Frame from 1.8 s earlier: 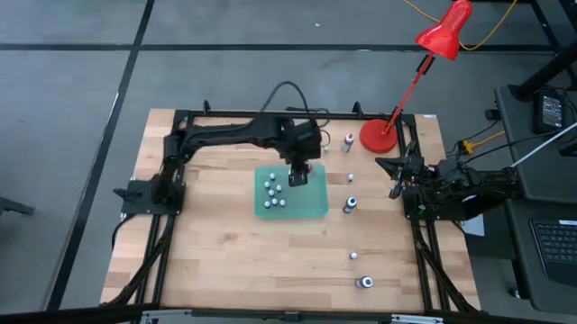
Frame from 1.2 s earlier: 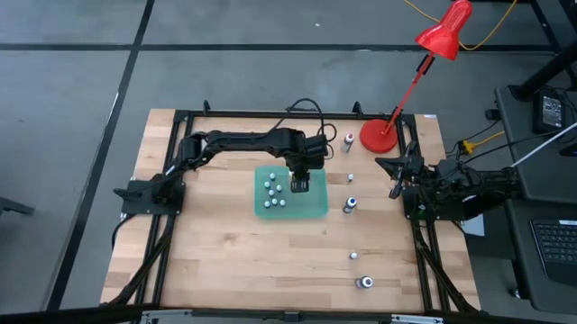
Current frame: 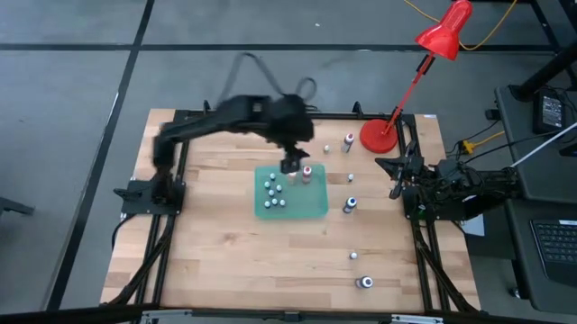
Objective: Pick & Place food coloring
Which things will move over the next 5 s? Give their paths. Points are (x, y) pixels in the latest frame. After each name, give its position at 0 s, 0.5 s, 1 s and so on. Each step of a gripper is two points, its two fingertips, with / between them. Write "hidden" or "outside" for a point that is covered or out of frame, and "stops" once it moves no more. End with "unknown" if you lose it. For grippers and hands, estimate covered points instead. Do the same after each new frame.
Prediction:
robot's left gripper: (307, 142)/(308, 156) (271, 154)/(271, 154) (231, 170)/(231, 170) (223, 179)/(223, 179) (229, 182)/(229, 182) stops
robot's right gripper: (375, 160)/(375, 159) (375, 160)/(375, 159) (379, 153)/(379, 152) (379, 153)/(379, 152) (379, 153)/(379, 152) (377, 156)/(378, 155) (370, 145)/(379, 133) (355, 133)/(365, 122) (345, 137)/(356, 126) (343, 147)/(354, 136) (347, 145)/(352, 140)

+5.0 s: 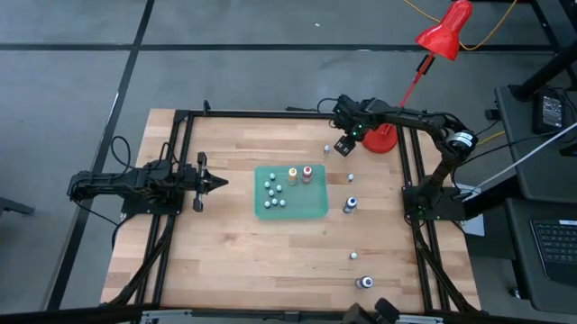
purple food coloring bottle: hidden hidden (346, 157) (331, 171) (316, 184) (316, 181) (316, 177) stops
robot's right gripper: (347, 145)/(352, 140) (354, 143)/(358, 137) (348, 160)/(350, 153) (326, 182)/(327, 173) (318, 189)/(320, 181) (319, 185)/(321, 177) (320, 181)/(322, 172) (320, 181)/(323, 170) (327, 176)/(330, 164) (350, 184)/(357, 172) (361, 207)/(368, 194)

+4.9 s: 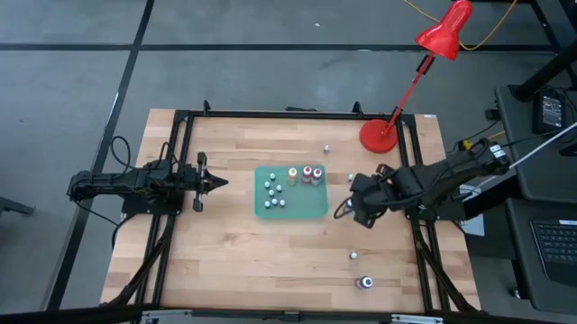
blue food coloring bottle: (350, 205) (350, 205) hidden hidden hidden (348, 197) (339, 190) (320, 190) hidden hidden hidden
robot's right gripper: (361, 203)/(367, 190) (360, 212)/(371, 194) (349, 206)/(360, 189) (346, 209)/(356, 194) (348, 211)/(352, 205) (350, 205)/(352, 197) (344, 192)/(347, 183) (320, 191)/(321, 182) (311, 198)/(311, 190) (316, 197)/(317, 189) (317, 195)/(319, 187)

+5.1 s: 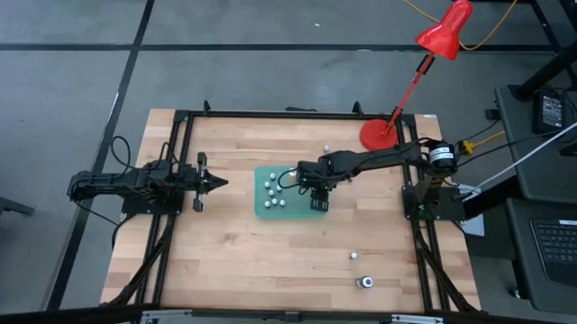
robot's right gripper: (317, 195)/(319, 187) (317, 194)/(320, 182) (326, 186)/(329, 172) (361, 232)/(362, 216) (386, 278)/(385, 261) (380, 289)/(382, 265) (369, 296)/(369, 269) (368, 294)/(366, 270) (365, 289)/(362, 271) (367, 289)/(365, 280) (370, 294)/(368, 284)

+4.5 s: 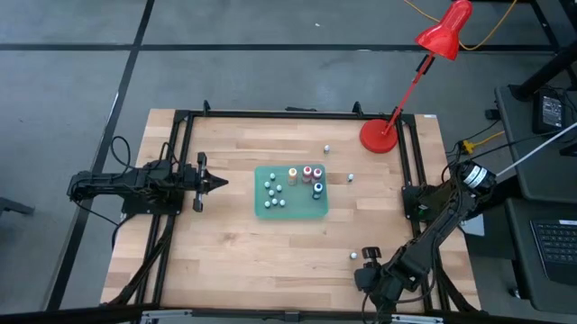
robot's right gripper: (367, 289)/(365, 280) (370, 294)/(368, 284) (356, 260)/(356, 250) (307, 197)/(310, 188) (304, 199)/(306, 191) (313, 204)/(316, 196) (314, 208)/(316, 200) (314, 208)/(317, 200) (315, 209)/(319, 201) (314, 209)/(318, 200) (321, 199)/(327, 185)

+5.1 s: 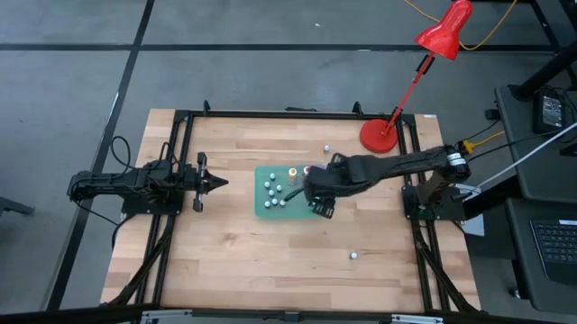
small white cap: hidden (351, 177) (351, 177) hidden hidden hidden hidden hidden hidden hidden (329, 166)
robot's right gripper: (321, 194)/(327, 179) (360, 166)/(371, 153) (353, 169)/(367, 155) (346, 168)/(361, 156) (346, 181)/(359, 169) (344, 181)/(356, 170) (346, 181)/(354, 174) (349, 180)/(353, 175) (347, 182)/(349, 180) (339, 168)/(341, 165) (332, 165)/(334, 161)

